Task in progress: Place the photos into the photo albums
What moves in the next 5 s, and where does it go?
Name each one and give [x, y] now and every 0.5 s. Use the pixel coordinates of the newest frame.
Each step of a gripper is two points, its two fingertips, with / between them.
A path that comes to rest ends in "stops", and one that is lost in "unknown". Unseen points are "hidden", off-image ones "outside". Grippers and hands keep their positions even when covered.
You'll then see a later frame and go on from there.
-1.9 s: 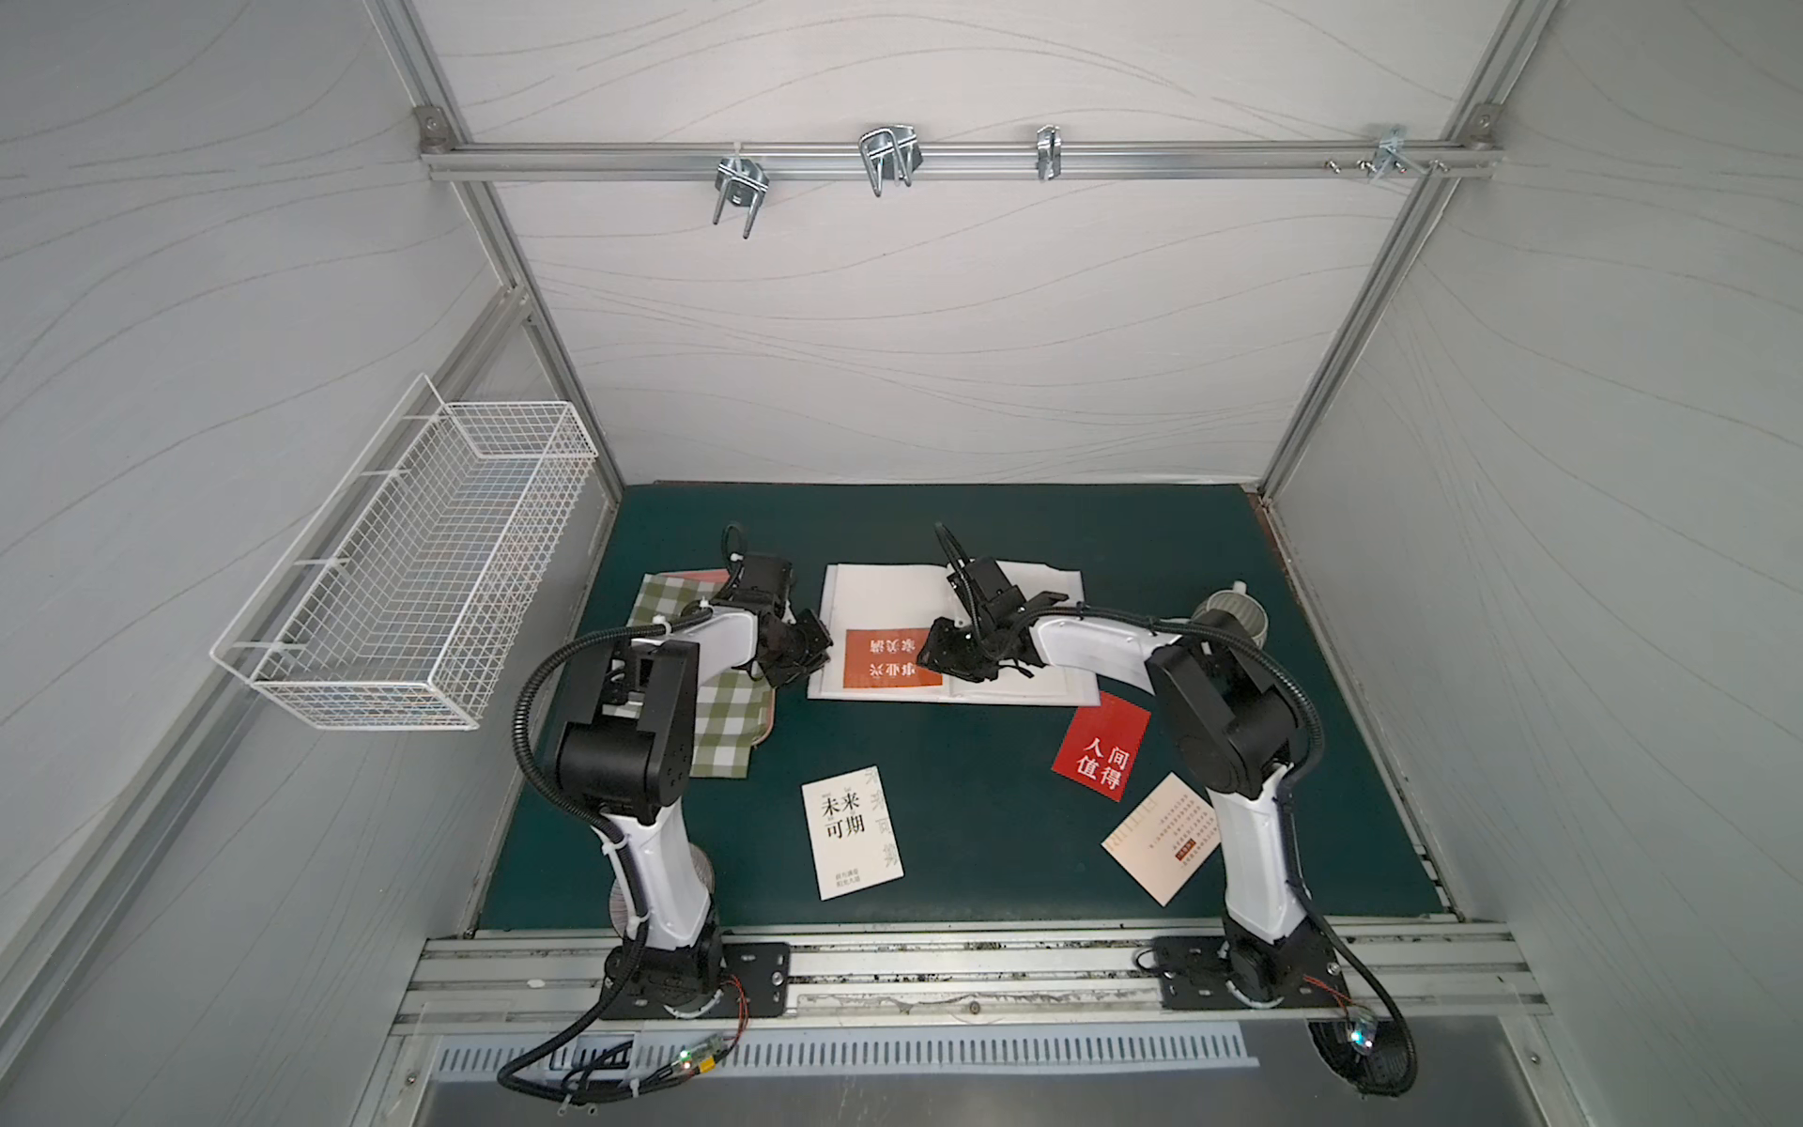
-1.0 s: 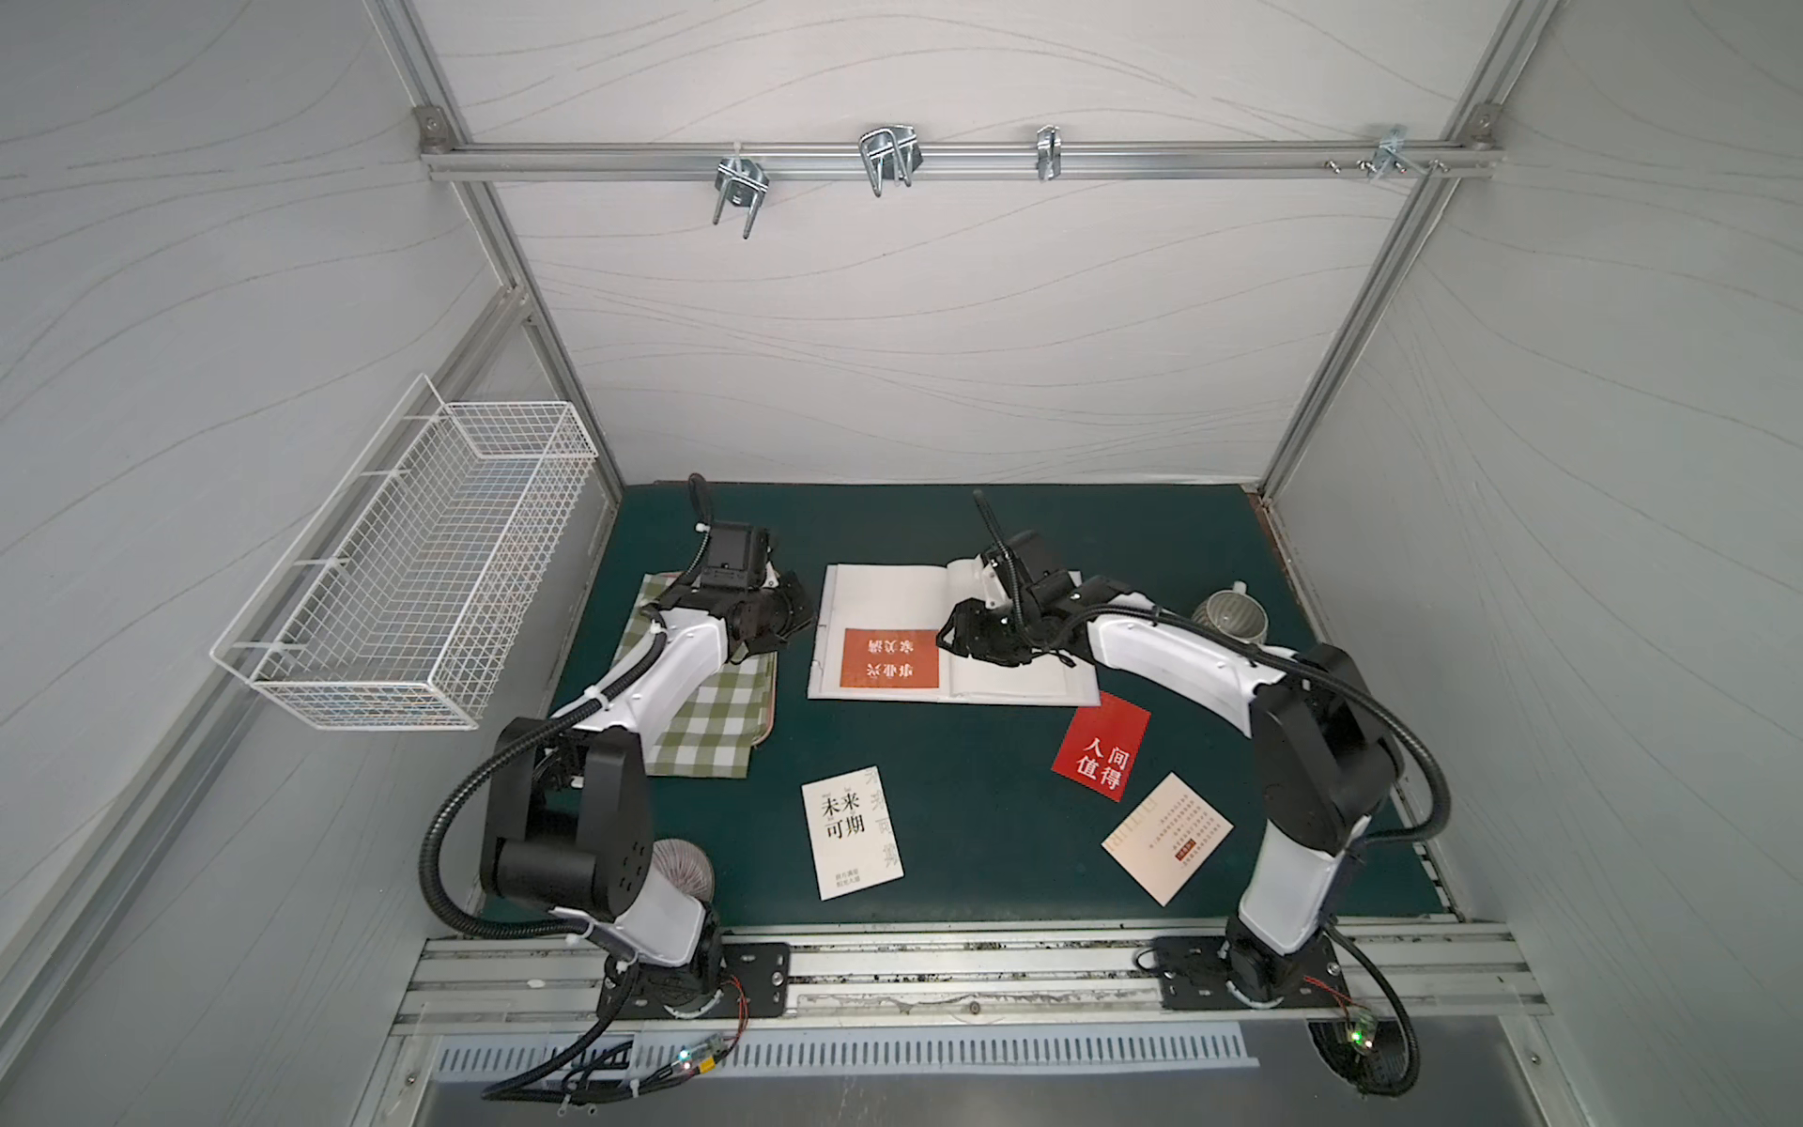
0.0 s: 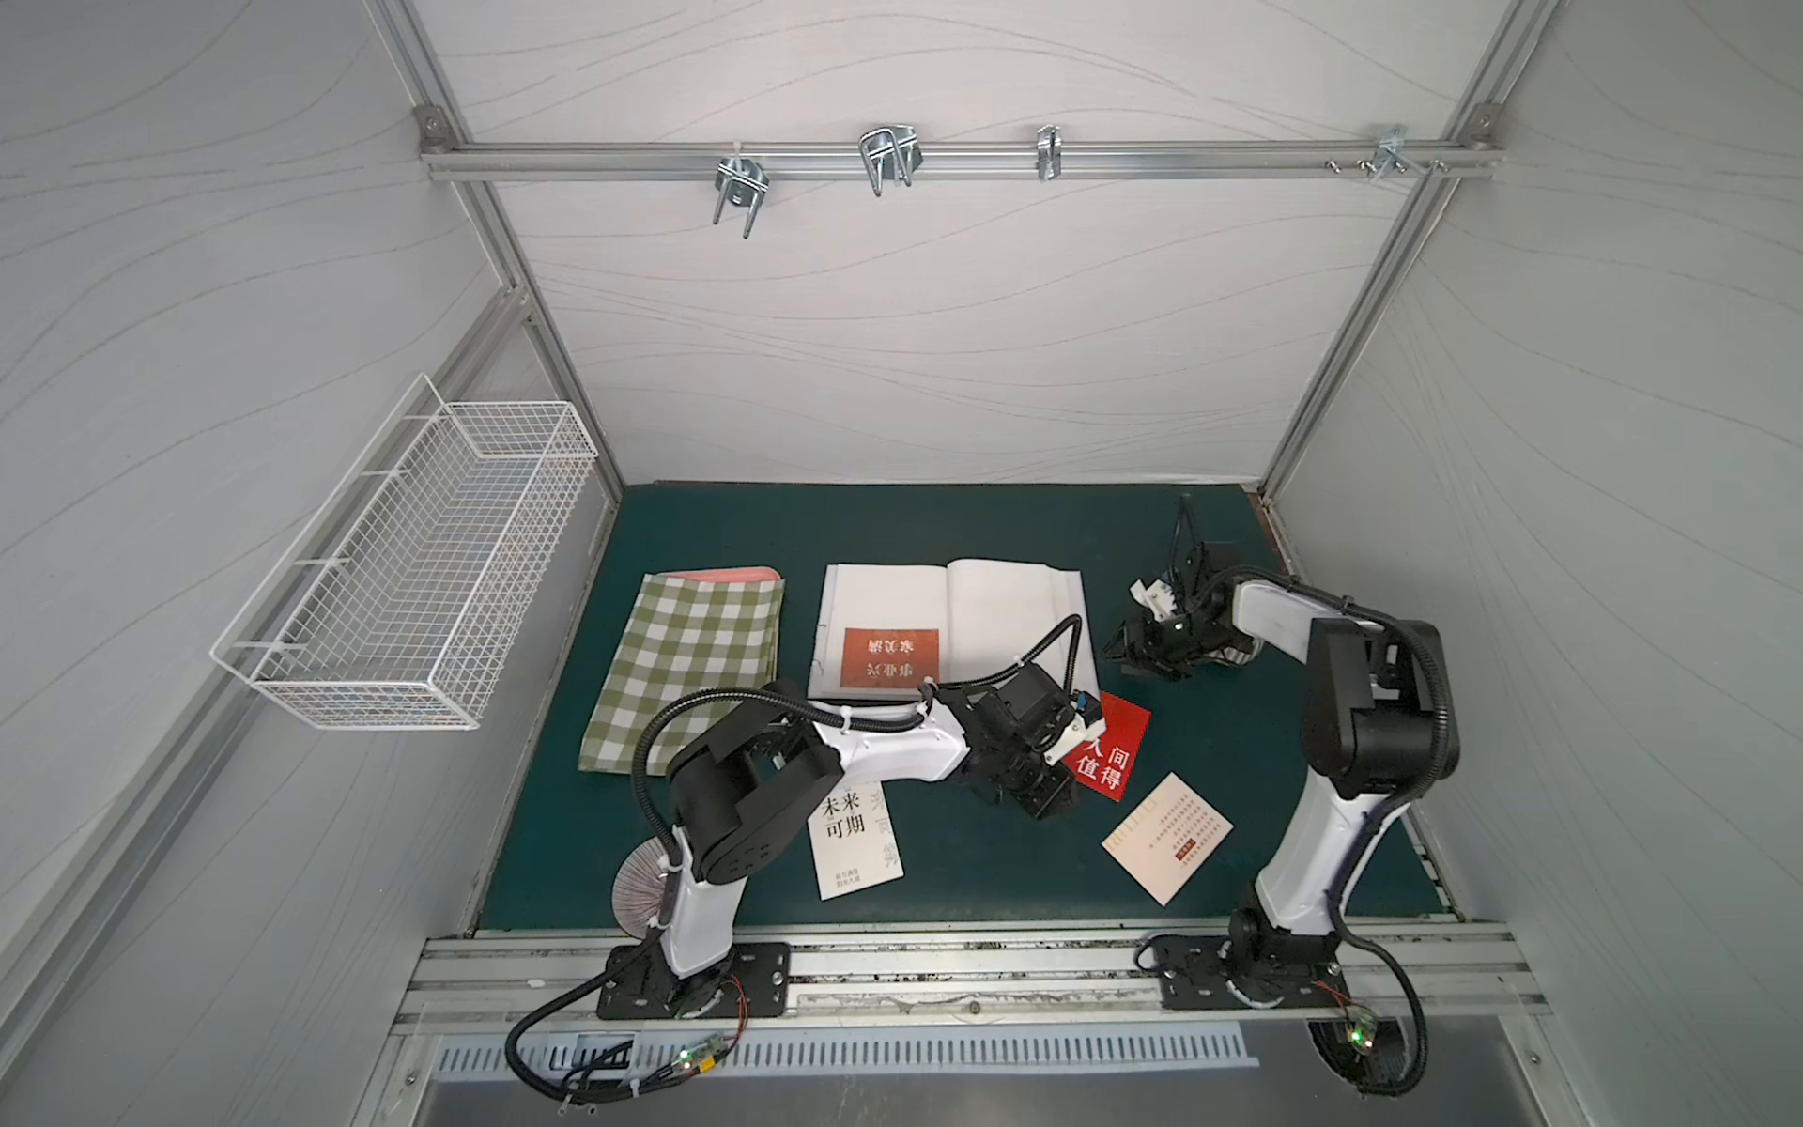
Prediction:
red photo card with white characters: [1101, 747] [1101, 755] [1083, 777] [1060, 794] [1050, 799] [1044, 802] [1042, 803] [1041, 803] [1034, 804] stops
robot's left gripper: [1064, 794]/[1076, 806] [1081, 782]/[1093, 795] [1045, 770]/[1059, 781] [978, 757]/[991, 763] [984, 787]/[997, 792] [988, 792]/[1001, 797] [980, 789]/[993, 793] [969, 799]/[983, 802] [971, 814]/[984, 816] [960, 809]/[974, 811] [943, 803]/[957, 804]
robot's right gripper: [1101, 657]/[1122, 667] [1096, 677]/[1116, 689] [1099, 716]/[1119, 731] [1077, 765]/[1097, 782] [1095, 753]/[1116, 770] [1076, 768]/[1092, 785] [1073, 782]/[1088, 801] [1082, 767]/[1101, 783] [1067, 775]/[1084, 791] [1064, 795]/[1078, 814] [1075, 786]/[1096, 799]

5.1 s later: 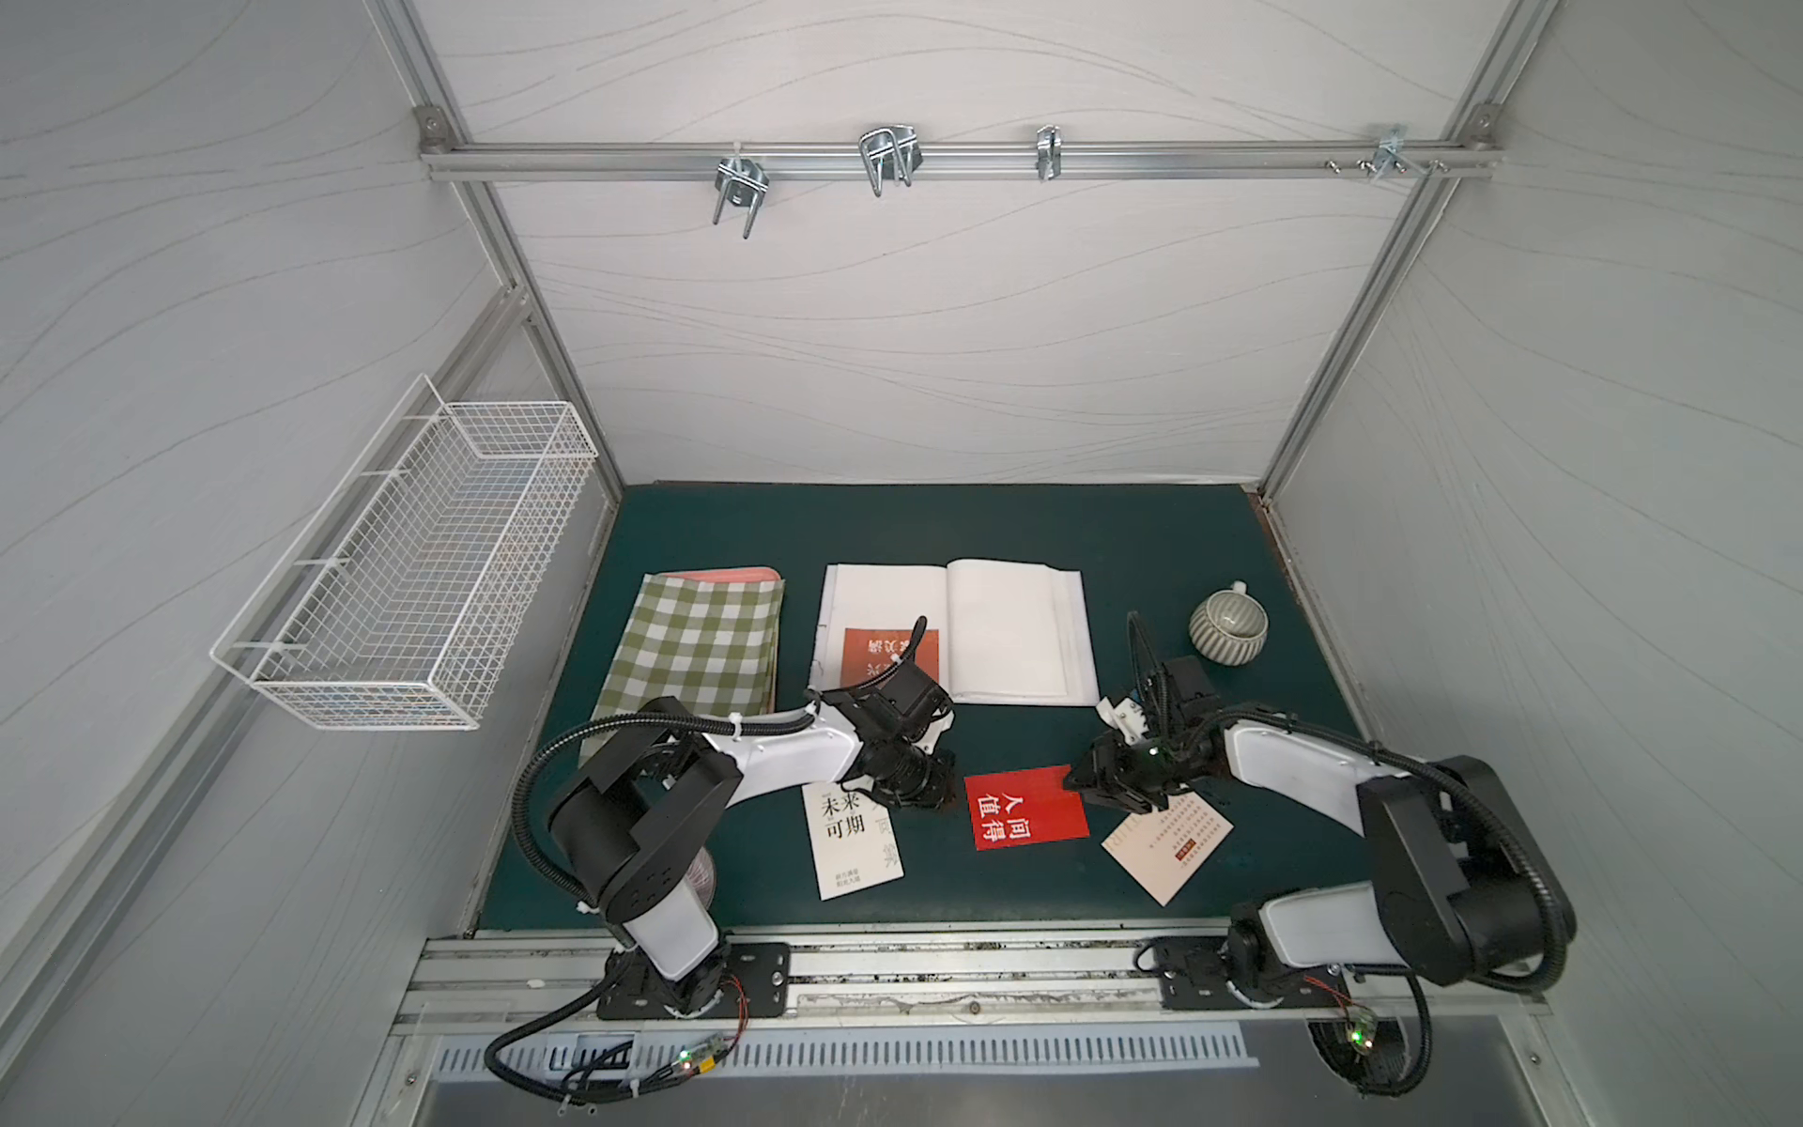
red photo card with white characters: [1025, 806] [1020, 809] [1011, 814] [1014, 814] [1014, 815] [1011, 817] [1029, 758] [1032, 681] [995, 587] stops
robot's left gripper: [943, 804]/[957, 804] [944, 805]/[958, 805] [952, 808]/[965, 808] [952, 809]/[965, 808] [952, 809]/[965, 808] [954, 809]/[966, 808] [953, 808]/[965, 807] [895, 665]/[907, 662] [824, 602]/[835, 597] [834, 601]/[844, 597] [838, 614]/[848, 609]
robot's right gripper: [1066, 786]/[1087, 798] [1056, 790]/[1076, 800] [1050, 800]/[1066, 811] [1051, 806]/[1060, 815] [1052, 804]/[1059, 812] [1043, 807]/[1049, 814] [1048, 801]/[1048, 801] [1063, 664]/[1063, 664] [1011, 566]/[1011, 566] stops

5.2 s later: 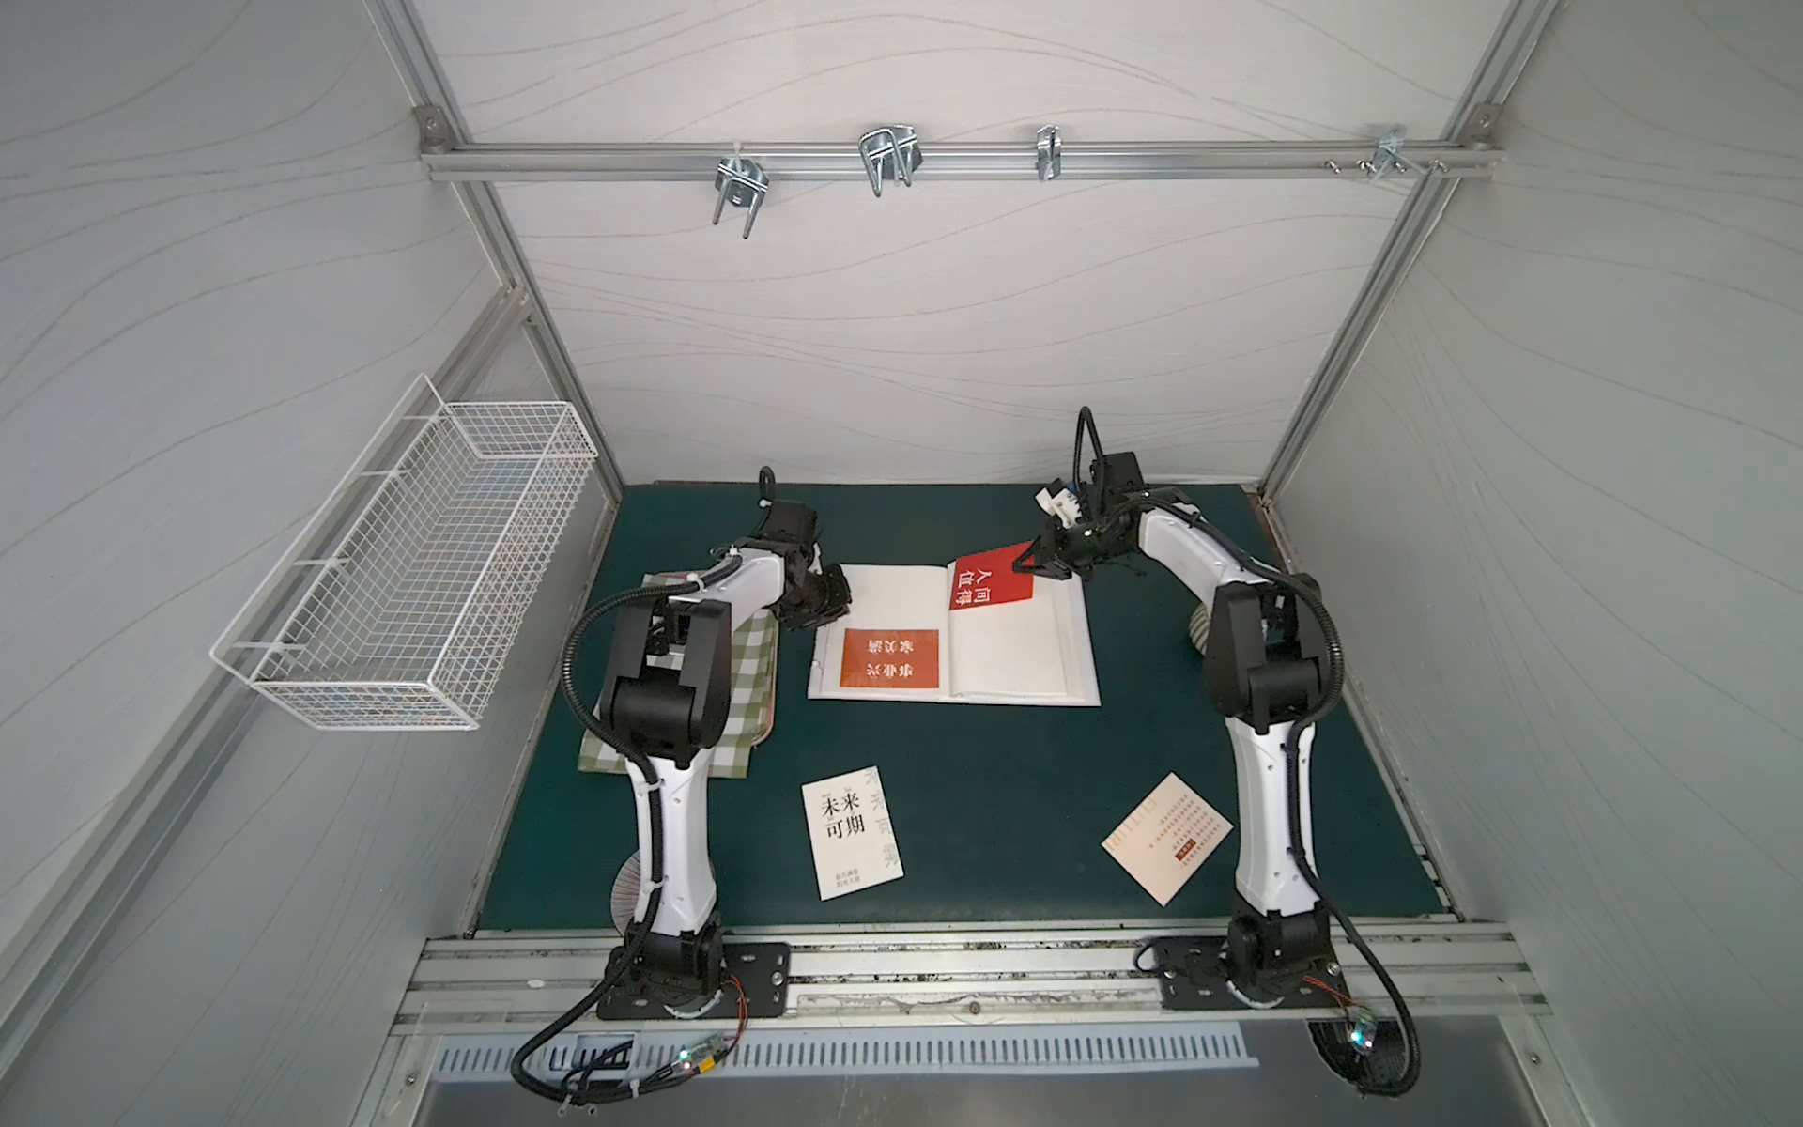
red photo card with white characters: [992, 578] [985, 586] [982, 593] [978, 593] [971, 592] [964, 592] [949, 592] stops
robot's right gripper: [1014, 566]/[1014, 566] [1001, 577]/[1001, 577] [1009, 585]/[1009, 585] [1005, 581]/[1005, 581] [996, 584]/[996, 584] [986, 584]/[986, 584] [970, 586]/[970, 586] [961, 576]/[970, 584] [980, 575]/[989, 582] [994, 583]/[994, 583] [971, 572]/[972, 572]

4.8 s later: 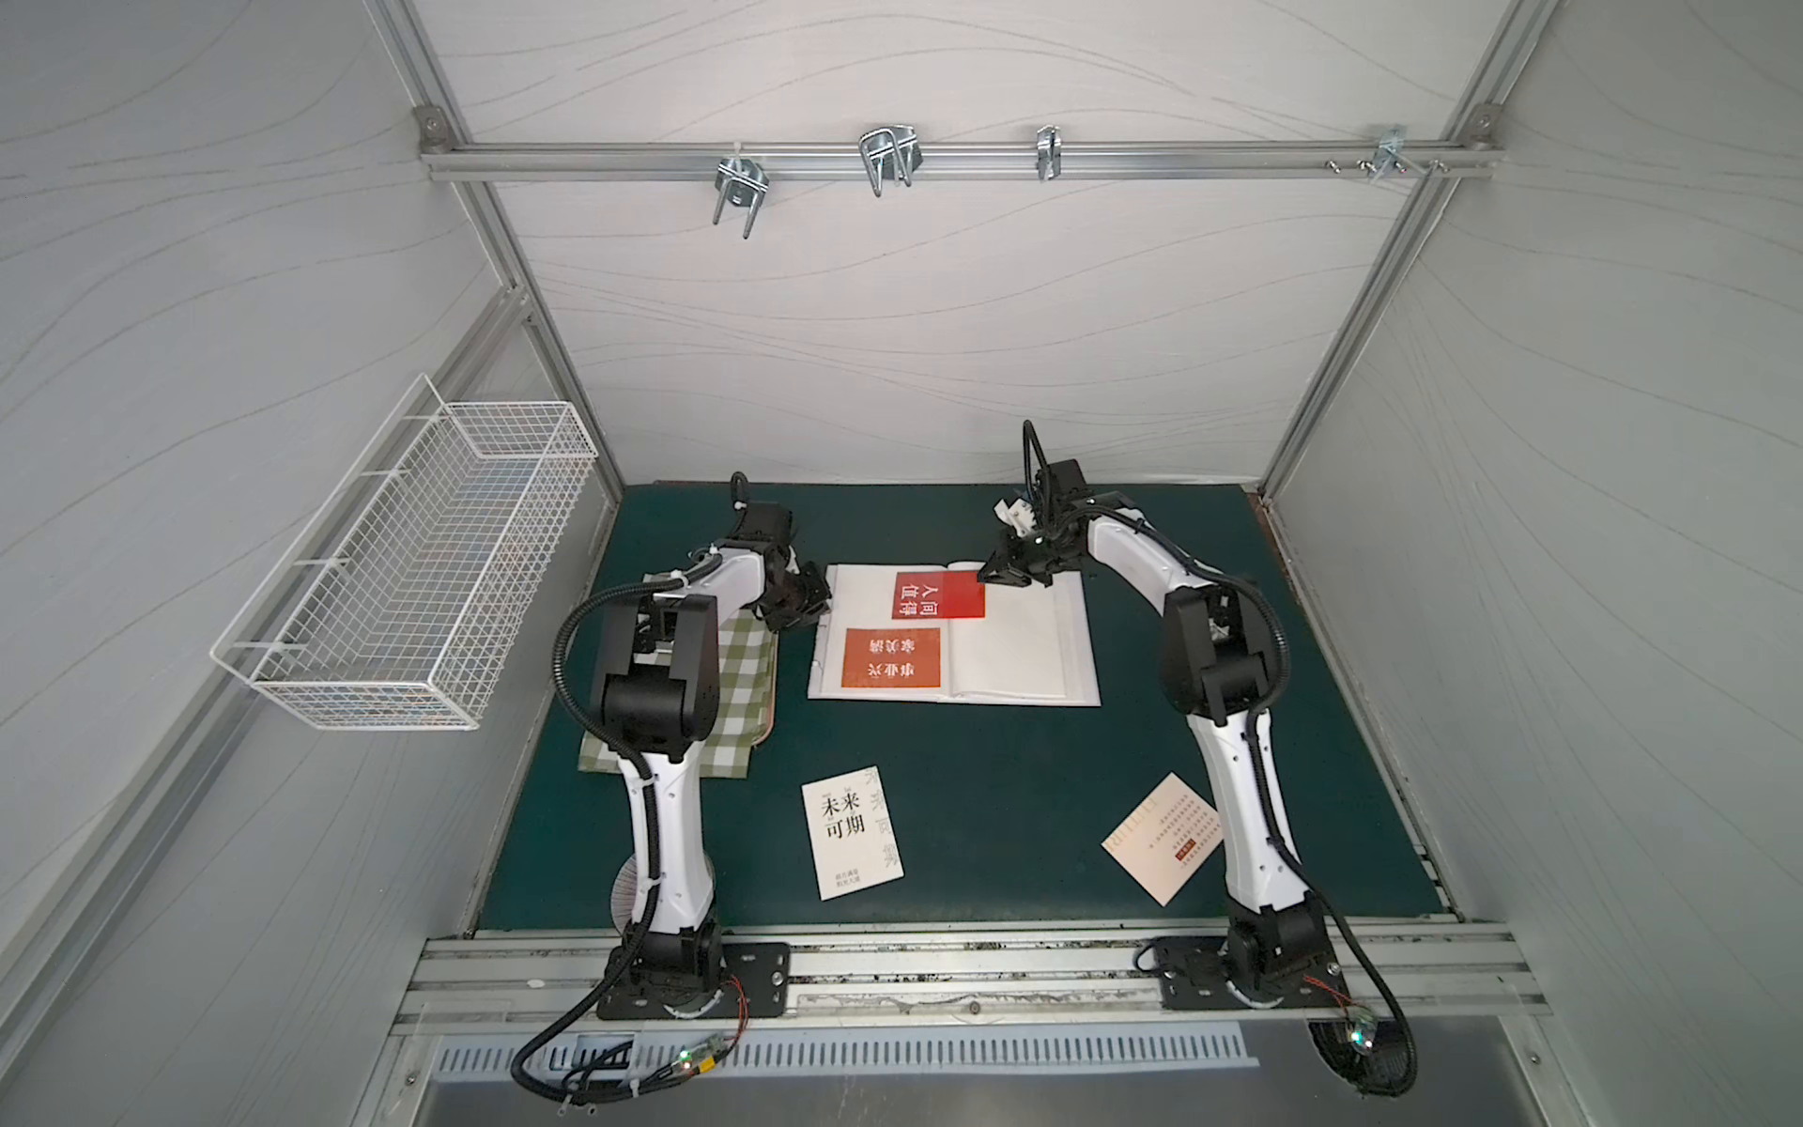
red photo card with white characters: [938, 594] [939, 594] [938, 594] [923, 595] [901, 596] [885, 597] stops
robot's left gripper: [821, 615]/[830, 609] [825, 614]/[834, 607] [825, 614]/[834, 607] [828, 613]/[837, 607] [825, 613]/[834, 606] [818, 612]/[827, 604] [805, 590]/[814, 582] [810, 579]/[821, 572] [979, 647]/[997, 649] [1012, 691]/[1029, 696] [1010, 699]/[1027, 703]
robot's right gripper: [979, 576]/[979, 576] [986, 589]/[986, 589] [989, 588]/[989, 588] [967, 583]/[967, 583] [944, 588]/[945, 589] [929, 590]/[934, 593] [952, 576]/[960, 580] [1019, 576]/[1029, 582] [1155, 697]/[1189, 725] [1170, 767]/[1216, 810] [1165, 815]/[1216, 860]

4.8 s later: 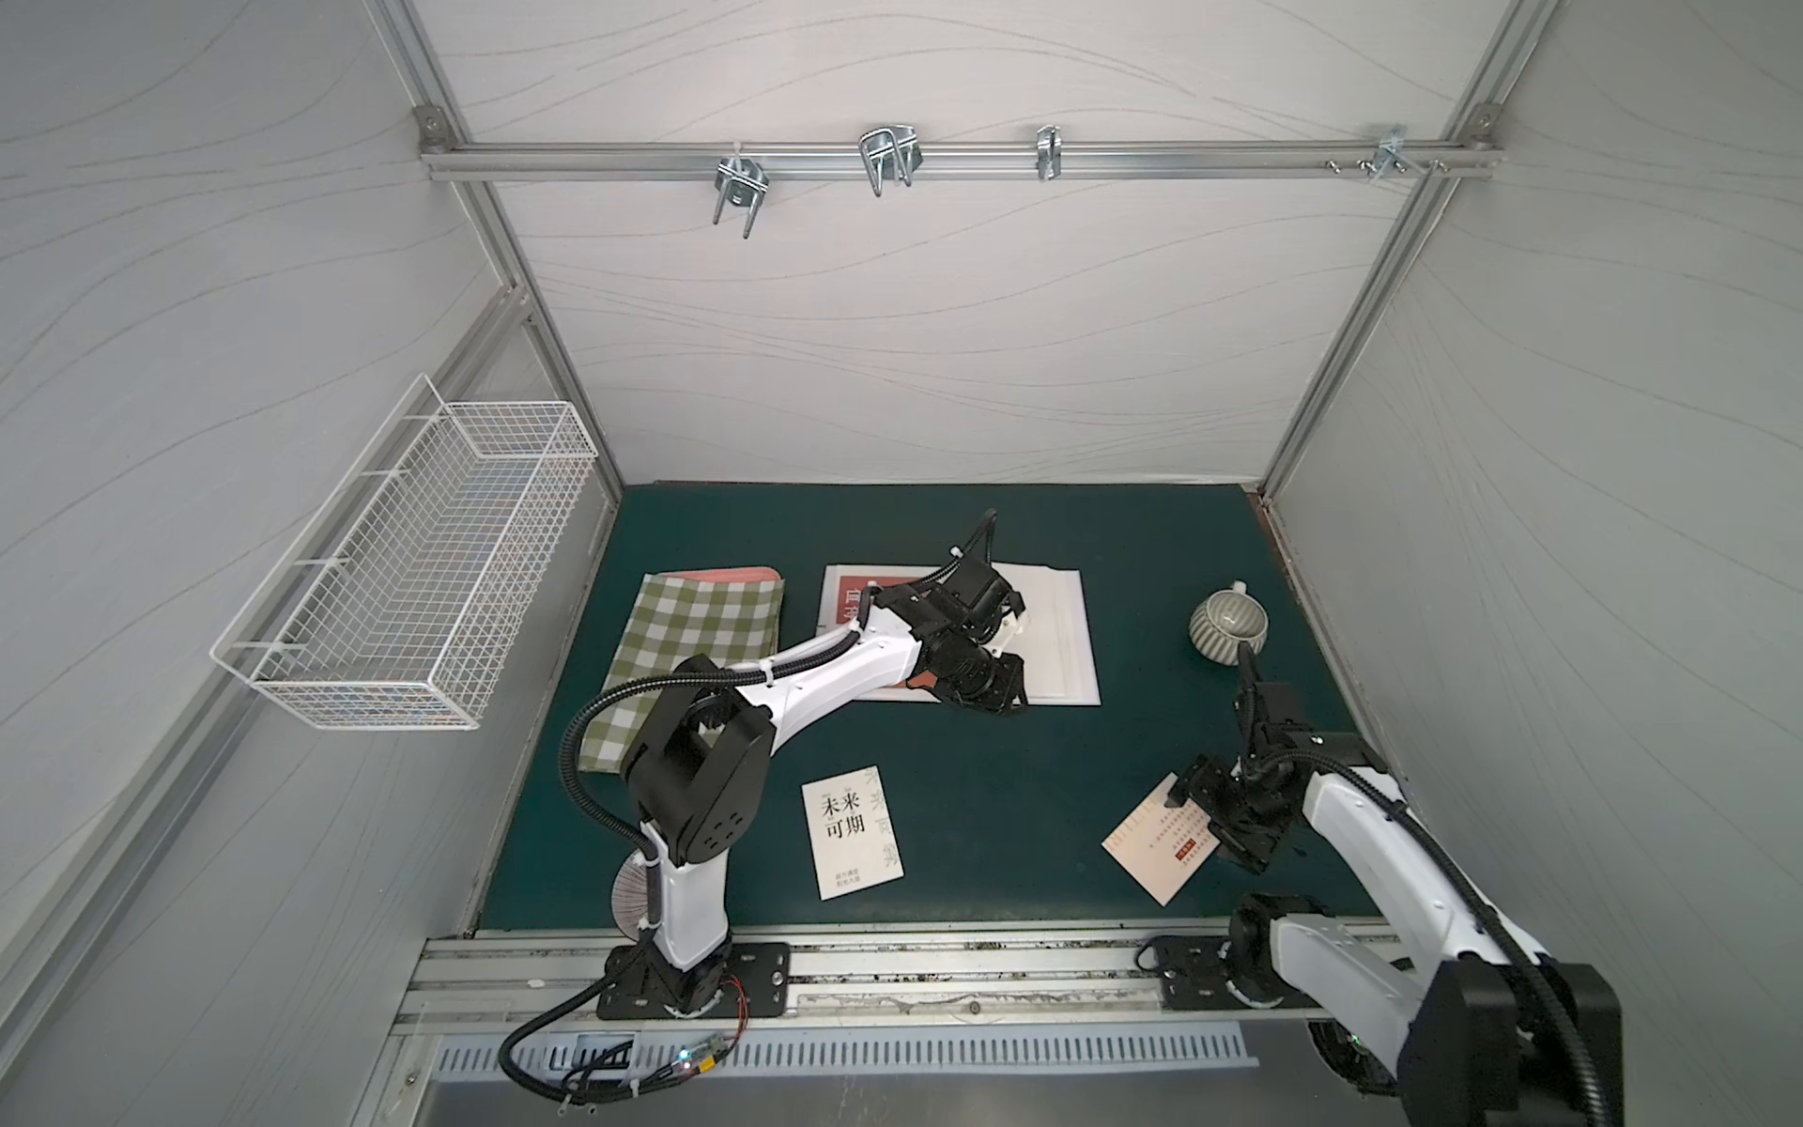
beige photo card with red print: [1166, 840] [1166, 840] [1159, 836] [1152, 833] [1129, 806] [1104, 774] [1096, 764] stops
robot's left gripper: [1009, 705]/[1027, 709] [1007, 697]/[1024, 702] [990, 677]/[1007, 681] [970, 668]/[988, 671] [960, 667]/[977, 669] [942, 665]/[959, 665] [1015, 711]/[1032, 712] [1027, 747]/[1045, 747] [1041, 760]/[1059, 759] stops
robot's right gripper: [1170, 805]/[1218, 850] [1161, 816]/[1212, 862] [1157, 815]/[1205, 863] [1142, 814]/[1190, 861] [1102, 808]/[1151, 850] [1046, 733]/[1091, 766] [1153, 748]/[1186, 785] [1135, 748]/[1162, 780] [1127, 744]/[1151, 775] stops

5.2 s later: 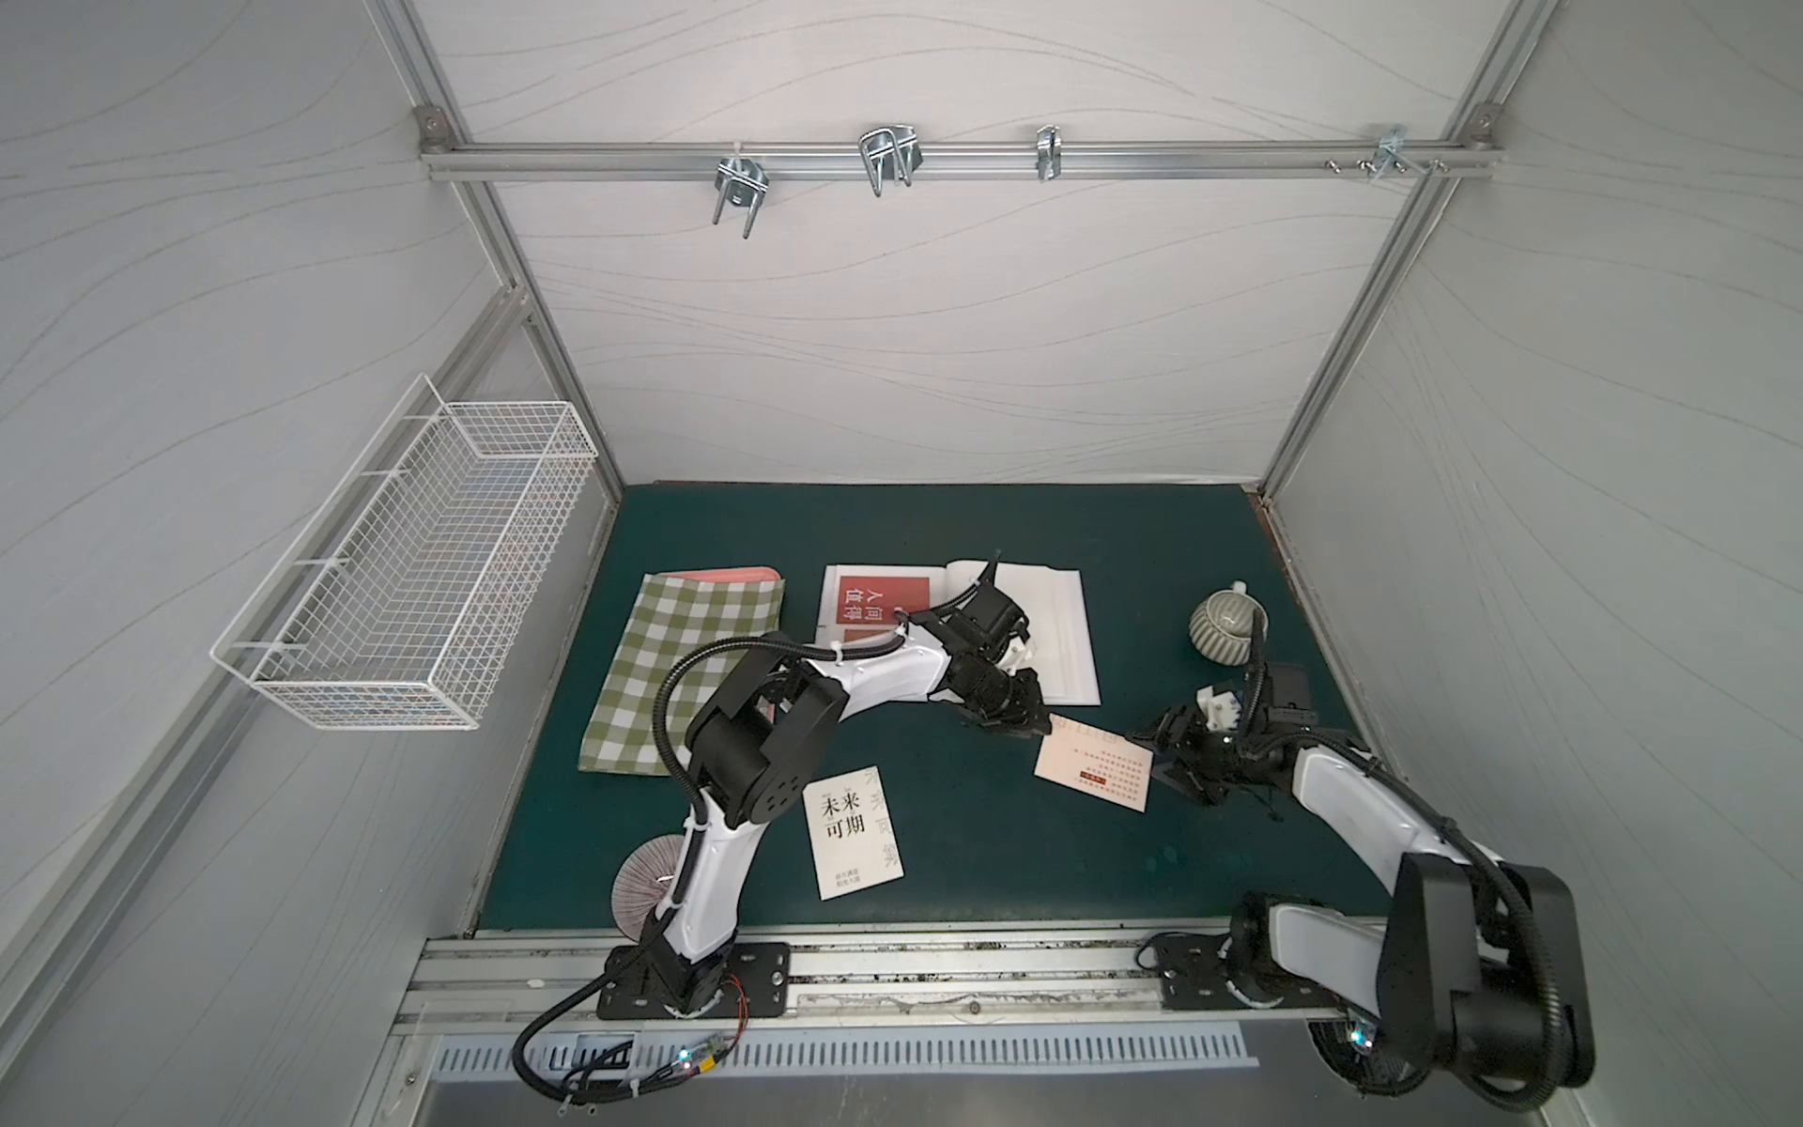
robot's left gripper: [1034, 733]/[1052, 731] [1008, 608]/[1067, 630] [990, 646]/[1032, 665] [998, 653]/[999, 653] [962, 643]/[962, 643] [924, 637]/[924, 637] [870, 598]/[870, 598] stops
robot's right gripper: [1129, 737]/[1152, 770] [1138, 705]/[1165, 733] [1134, 710]/[1162, 737] [1134, 710]/[1161, 737] [1134, 709]/[1160, 736] [1068, 672]/[1102, 686] [1009, 667]/[1050, 671] [1018, 675]/[1018, 675] [992, 660]/[992, 660] [974, 653]/[1012, 652] [989, 668]/[1049, 663]

